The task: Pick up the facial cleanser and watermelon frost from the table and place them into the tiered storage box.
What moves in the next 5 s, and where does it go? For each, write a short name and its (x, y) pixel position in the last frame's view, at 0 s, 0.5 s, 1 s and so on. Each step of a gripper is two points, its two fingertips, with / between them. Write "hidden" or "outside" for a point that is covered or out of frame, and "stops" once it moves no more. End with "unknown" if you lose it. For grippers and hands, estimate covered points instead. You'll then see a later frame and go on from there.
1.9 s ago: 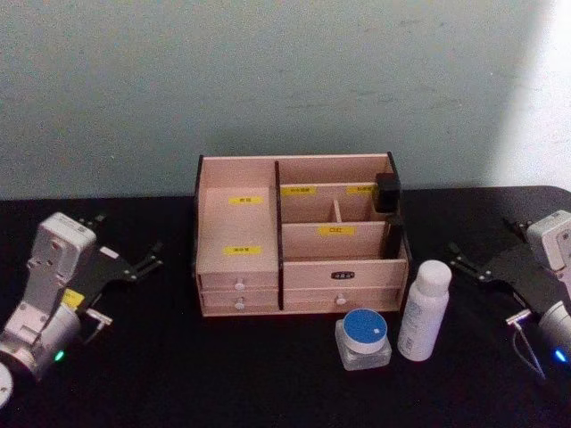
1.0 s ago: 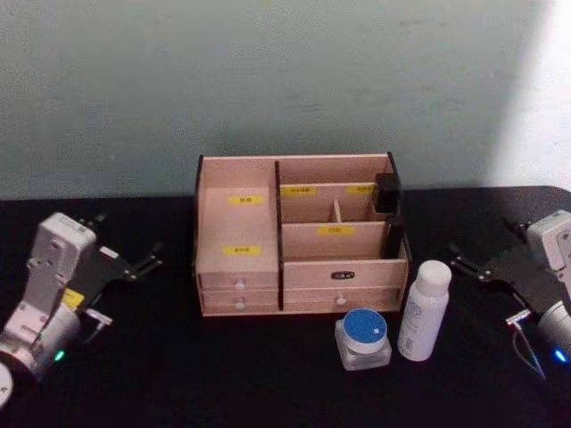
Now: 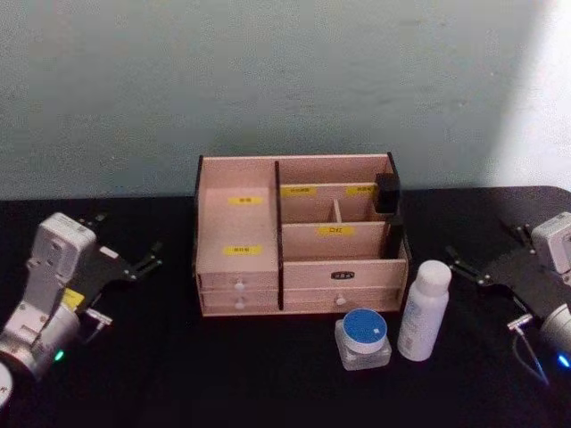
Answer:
white spray bottle: (424, 311) (424, 311) (424, 311) (424, 311) (424, 311) (424, 311) (424, 311) (424, 311) (425, 313) (428, 301) (430, 259)
robot's right gripper: (452, 250)/(504, 221) (468, 279)/(520, 249) (472, 321)/(518, 285) (449, 348)/(488, 310) (426, 339)/(465, 303) (410, 328)/(449, 293) (402, 321)/(440, 287) (403, 320)/(438, 288) (409, 313)/(432, 293) (412, 305)/(435, 285) (412, 262)/(436, 242)

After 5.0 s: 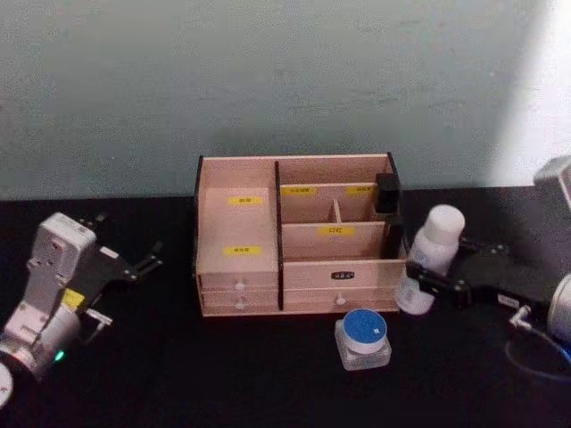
white spray bottle: (430, 259) (396, 210) (360, 177) (338, 170) (329, 168) (325, 170) (322, 179) (322, 192) (320, 201) stops
robot's right gripper: (412, 262)/(436, 242) (377, 210)/(400, 190) (344, 179)/(366, 161) (323, 173)/(345, 156) (314, 170)/(336, 153) (309, 169)/(331, 153) (307, 179)/(329, 163) (306, 194)/(328, 178) (306, 203)/(328, 186) (305, 205)/(329, 186) (300, 209)/(336, 181)

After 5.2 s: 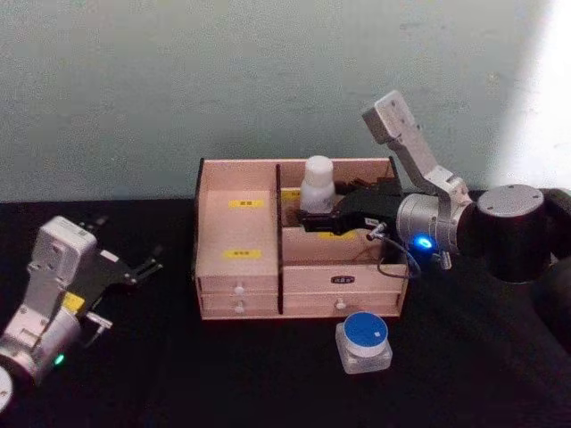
clear jar with blue lid: (363, 340) (363, 340) (363, 340) (363, 340) (363, 340) (363, 340) (363, 340) (363, 340) (361, 345) (361, 345) (343, 310)
robot's right gripper: (300, 209)/(336, 181) (309, 200)/(347, 170) (349, 248)/(385, 212) (371, 317)/(404, 276) (368, 351)/(400, 309) (357, 350)/(388, 309) (346, 347)/(377, 306) (344, 348)/(375, 307) (348, 342)/(370, 312) (349, 342)/(371, 312) (349, 329)/(369, 298)

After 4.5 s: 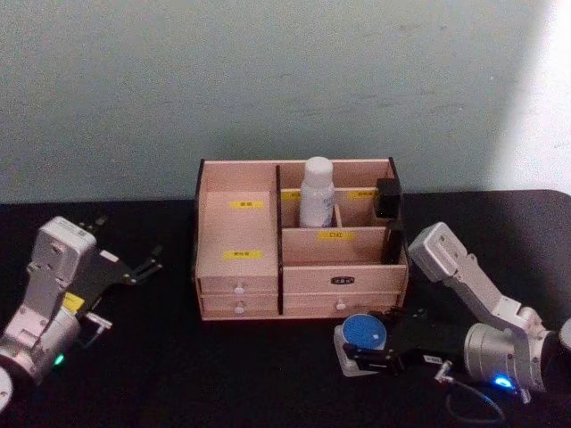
clear jar with blue lid: (361, 345) (343, 310) (324, 276) (305, 241) (277, 214) (258, 201) (250, 206) (249, 212) stops
robot's right gripper: (349, 342)/(371, 312) (349, 329)/(369, 298) (322, 281)/(343, 249) (294, 241)/(316, 211) (260, 209)/(284, 182) (242, 196)/(267, 172) (236, 201)/(260, 178) (235, 208)/(259, 184) (235, 210)/(261, 184) (232, 213)/(265, 181) (233, 206)/(268, 174)

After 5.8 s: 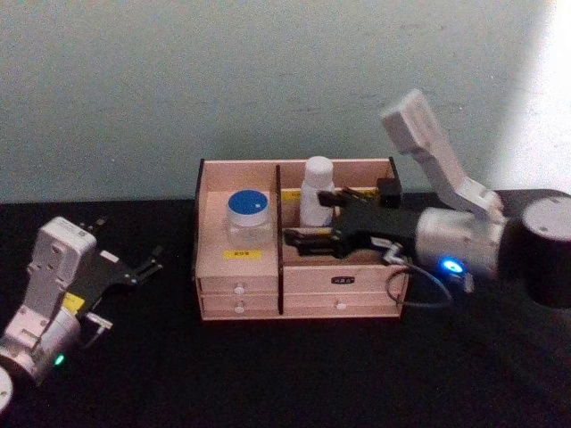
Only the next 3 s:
robot's right gripper: (288, 229)/(322, 192) (355, 243)/(393, 206) (420, 193)/(471, 170) (430, 212)/(483, 195) (422, 229)/(473, 212) stops

